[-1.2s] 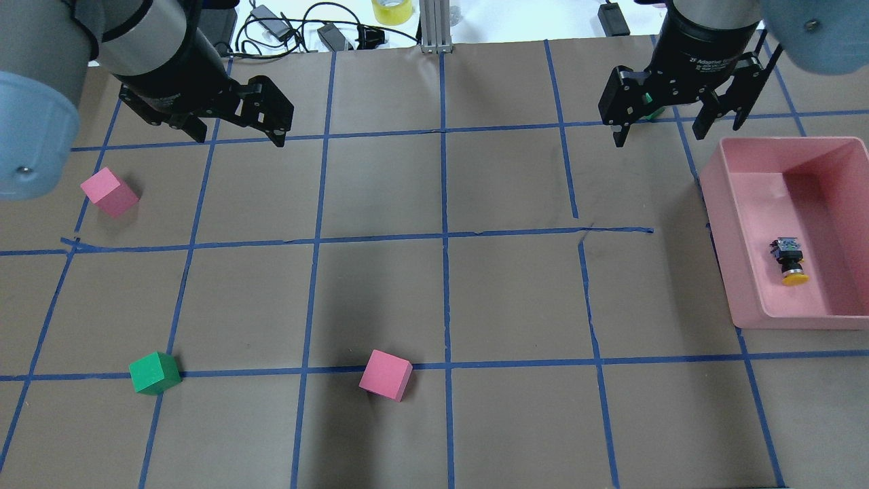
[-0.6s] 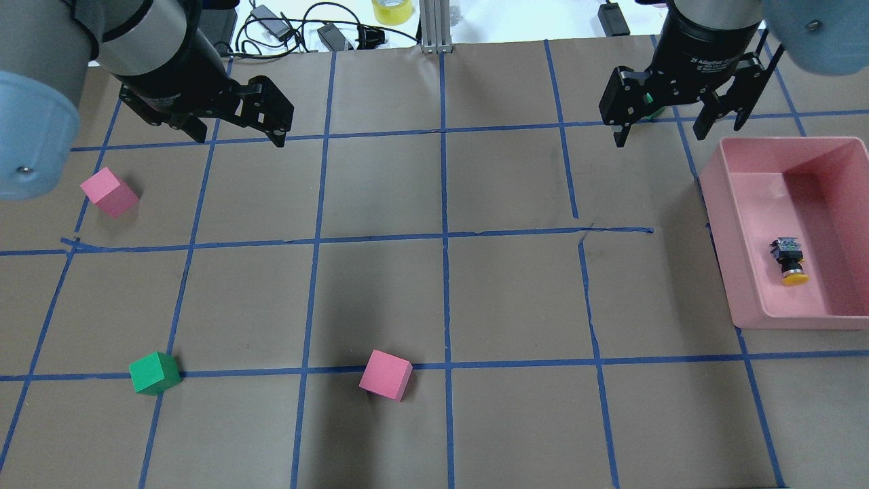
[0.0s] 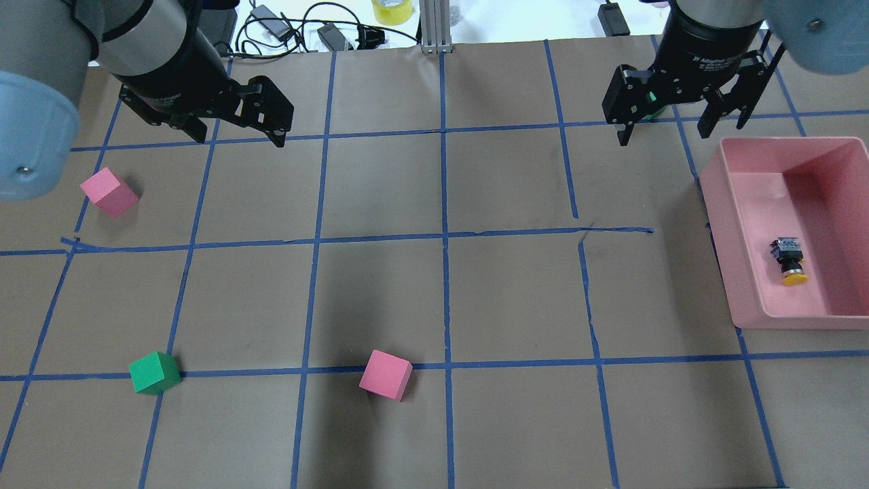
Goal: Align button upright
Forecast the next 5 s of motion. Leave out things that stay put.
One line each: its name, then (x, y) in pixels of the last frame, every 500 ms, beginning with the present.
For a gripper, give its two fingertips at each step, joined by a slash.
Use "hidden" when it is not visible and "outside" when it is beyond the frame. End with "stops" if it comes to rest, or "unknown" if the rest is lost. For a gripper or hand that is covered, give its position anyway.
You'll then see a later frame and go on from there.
robot's right gripper: (623, 141)/(697, 134) (635, 140)/(709, 135) (682, 136)/(757, 137) (728, 134)/(803, 137) (783, 150)/(855, 148) (814, 168)/outside (821, 177)/outside (804, 203)/(868, 206) (805, 221)/(867, 225) (796, 233)/(856, 237) (786, 242)/(842, 245)

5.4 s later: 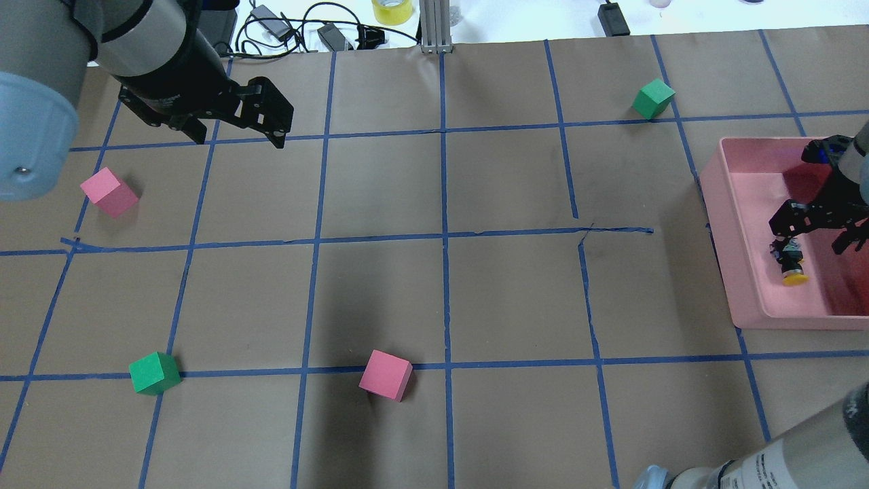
black push button with yellow cap: (789, 259) (789, 259) (793, 259) (805, 258) (822, 244) (831, 225) (821, 197) (762, 187) (691, 183) (639, 186) (588, 189)
robot's left gripper: (206, 138)/(278, 140) (206, 138)/(278, 140) (206, 138)/(278, 140) (206, 138)/(278, 140) (206, 142)/(278, 144) (207, 146)/(279, 149) (206, 149)/(278, 151) (201, 159)/(274, 161) stops
robot's right gripper: (780, 248)/(834, 251) (775, 255)/(827, 258) (782, 261)/(813, 263) (789, 258)/(814, 260) (804, 245)/(830, 246) (817, 222)/(844, 223) (803, 193)/(832, 193) (739, 182)/(768, 180) (669, 179)/(698, 178) (624, 181)/(652, 182) (571, 184)/(597, 185)

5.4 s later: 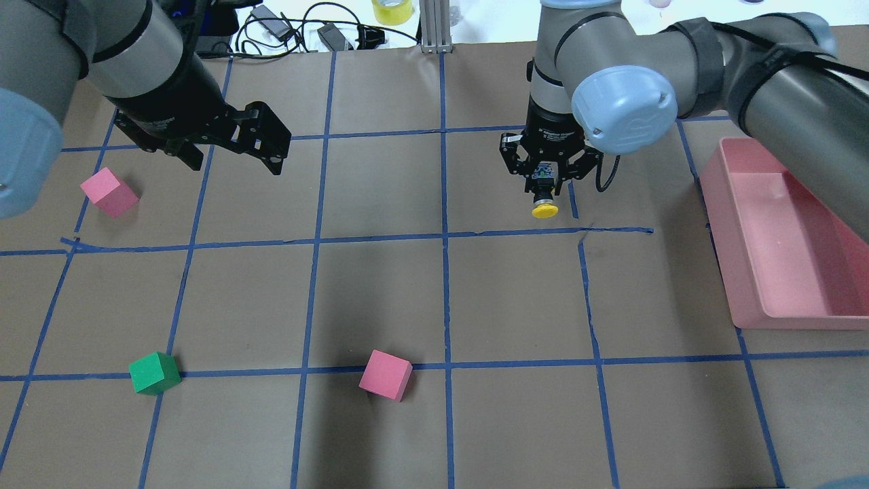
black push button with yellow cap: (543, 193) (503, 203) (477, 209) (466, 213) (456, 216) (452, 216) (443, 213) (429, 208) stops
robot's right gripper: (531, 189)/(556, 192) (490, 198)/(514, 203) (465, 205)/(488, 210) (448, 208)/(470, 214) (446, 212)/(467, 217) (442, 211)/(463, 216) (432, 209)/(452, 214) (418, 201)/(438, 207) (417, 200)/(437, 206) (408, 195)/(446, 205) (408, 189)/(454, 198)

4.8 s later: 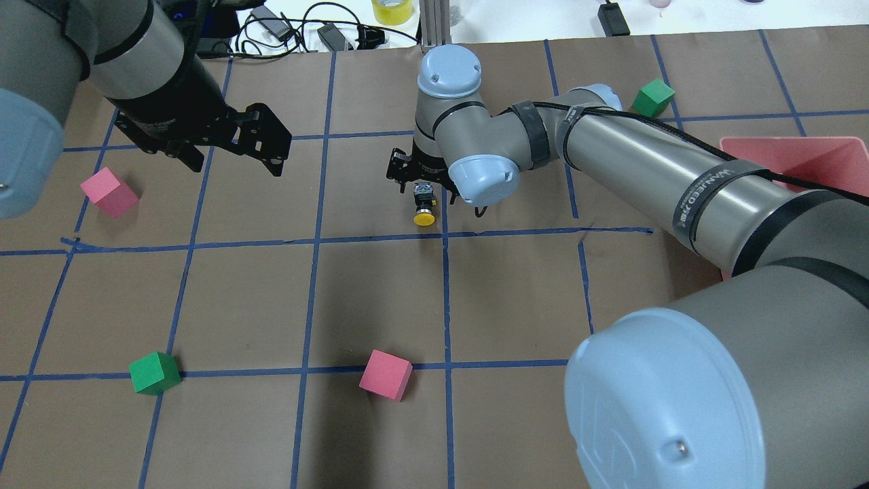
robot's left gripper: (204, 166)/(276, 168) (208, 171)/(280, 172) (221, 178)/(290, 178) (294, 205)/(354, 202) (345, 213)/(399, 209) (374, 216)/(423, 212) (392, 213)/(438, 211) (401, 215)/(444, 214) (414, 212)/(441, 212) (418, 208)/(437, 209) (421, 194)/(441, 193)
robot's right gripper: (405, 190)/(450, 201) (423, 195)/(470, 200) (457, 186)/(508, 189) (505, 178)/(561, 180) (548, 178)/(610, 175) (570, 173)/(636, 166) (594, 150)/(665, 145) (601, 136)/(674, 131) (601, 144)/(673, 138) stops

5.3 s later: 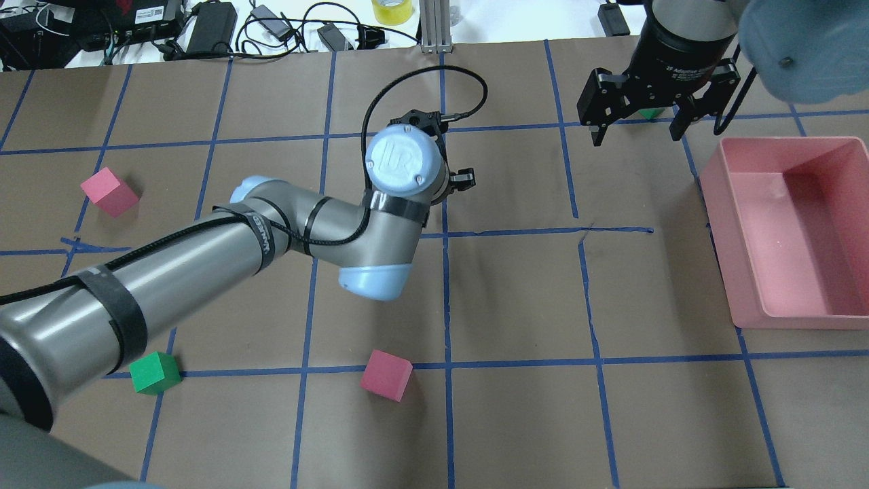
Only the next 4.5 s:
robot's left gripper: (424, 190)/(445, 186) (434, 226)/(455, 216) (453, 230)/(471, 216) (439, 228)/(455, 213) (441, 234)/(457, 219) (421, 226)/(458, 192) (374, 196)/(426, 168) (279, 169)/(347, 170) (215, 153)/(287, 156) (196, 147)/(268, 147)

